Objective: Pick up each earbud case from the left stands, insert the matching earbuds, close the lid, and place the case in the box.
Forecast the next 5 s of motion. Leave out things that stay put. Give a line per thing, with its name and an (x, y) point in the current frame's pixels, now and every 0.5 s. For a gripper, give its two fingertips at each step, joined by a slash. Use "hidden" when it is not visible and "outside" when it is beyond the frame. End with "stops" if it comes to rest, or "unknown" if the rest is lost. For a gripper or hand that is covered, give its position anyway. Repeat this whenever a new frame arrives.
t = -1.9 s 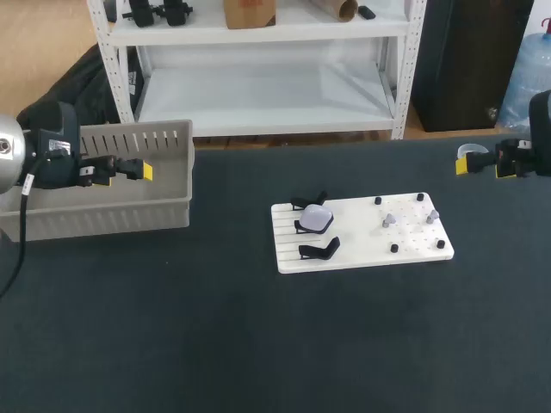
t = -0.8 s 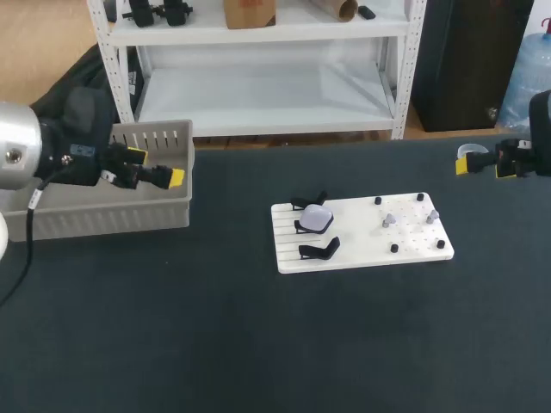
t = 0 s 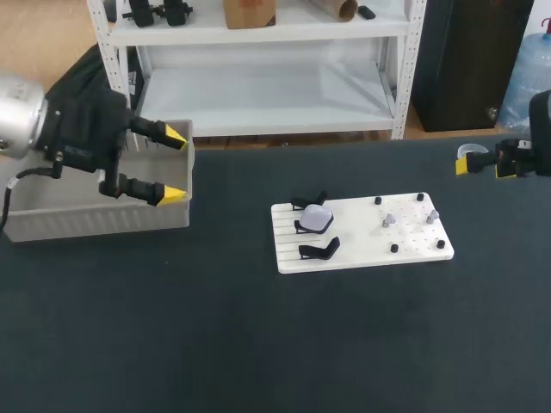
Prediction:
robot's left gripper: (184, 146)/(184, 192) (230, 152)/(228, 198) (255, 185)/(262, 225) (265, 187)/(272, 227) (279, 192)/(287, 228) (294, 203)/(298, 219) (299, 207)/(303, 224) (307, 211)/(310, 227) (311, 213)/(314, 228) (316, 217)/(318, 228) (317, 215)/(318, 223)

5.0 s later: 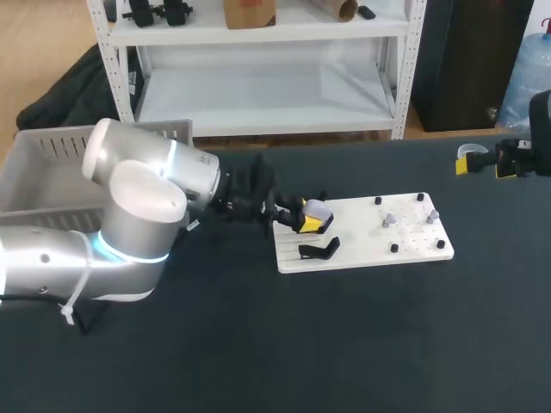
lavender earbud case: (316, 213) (308, 188) (317, 173) (332, 173) (335, 176) (324, 174) (309, 170) (300, 163) (300, 158) (297, 153) (293, 148)
robot's left gripper: (317, 215)/(318, 223) (304, 186)/(306, 195) (315, 171)/(318, 181) (338, 173)/(340, 184) (336, 177)/(338, 188) (338, 184)/(339, 195) (314, 177)/(316, 186) (305, 166)/(307, 176) (306, 165)/(308, 174) (305, 160)/(307, 169) (299, 152)/(300, 161)
robot's right gripper: (460, 169)/(497, 173) (458, 171)/(496, 174) (394, 189)/(433, 186) (351, 195)/(390, 189) (345, 189)/(384, 184) (347, 177)/(386, 172) (390, 179)/(431, 168) (419, 198)/(462, 185) (419, 200)/(464, 186) (424, 218)/(469, 196) (445, 223)/(489, 196)

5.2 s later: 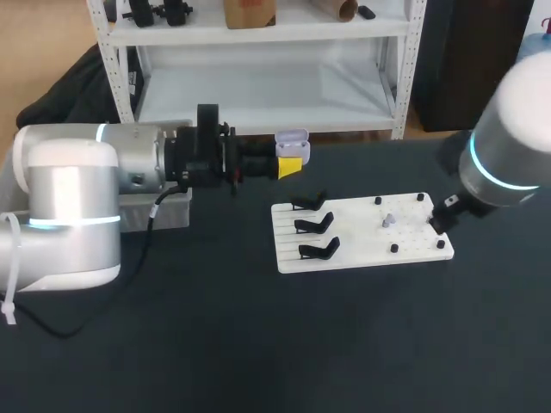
robot's right gripper: (445, 226)/(490, 199) (434, 219)/(464, 204) (430, 222)/(452, 213) (429, 225)/(451, 216) (427, 223)/(446, 215) (428, 222)/(446, 215) (431, 222)/(447, 214) (430, 223)/(444, 218) (433, 223)/(440, 219) (431, 211)/(439, 208) (411, 220)/(420, 217)

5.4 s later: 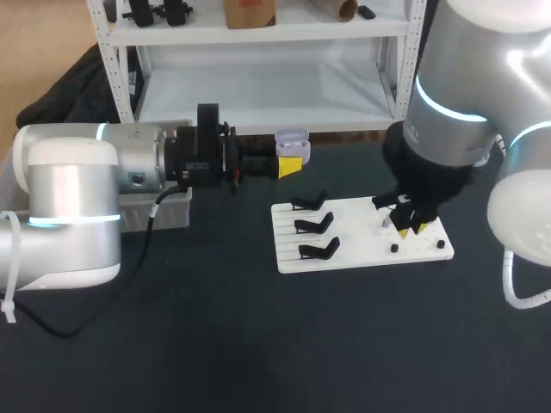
lavender earbud: hidden (387, 208) (375, 194) (350, 171) (309, 139) (294, 128) (298, 139) (299, 142) (295, 139) stops
robot's right gripper: (405, 232)/(414, 230) (398, 230)/(408, 228) (364, 195)/(375, 197) (345, 178)/(356, 182) (306, 143)/(317, 145) (292, 131)/(303, 132) (299, 143)/(310, 143) stops

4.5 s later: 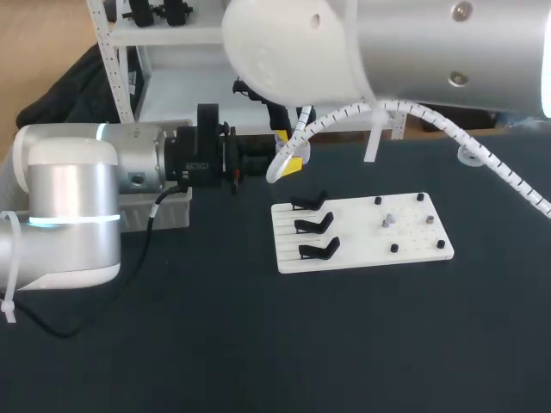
robot's right gripper: (294, 141)/(305, 141) (296, 142)/(307, 143) (297, 143)/(307, 143) (297, 146)/(307, 147) (296, 148)/(308, 149) (293, 140)/(313, 142) (336, 178)/(362, 181) (367, 202)/(396, 209) (353, 210)/(410, 224) (359, 203)/(414, 217) (371, 217)/(420, 228)

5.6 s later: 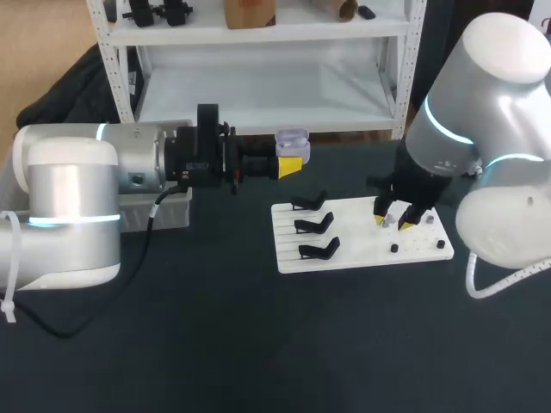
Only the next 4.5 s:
lavender earbud: (390, 219) (390, 219) (390, 219) (390, 219) (390, 212) (391, 200) (392, 188) (384, 171) (381, 169) (331, 152)
robot's right gripper: (382, 222)/(400, 226) (384, 225)/(402, 229) (384, 224)/(401, 229) (383, 224)/(398, 227) (386, 225)/(396, 227) (386, 215)/(395, 217) (393, 196)/(403, 195) (378, 178)/(389, 177) (375, 176)/(386, 175) (325, 159)/(336, 157)

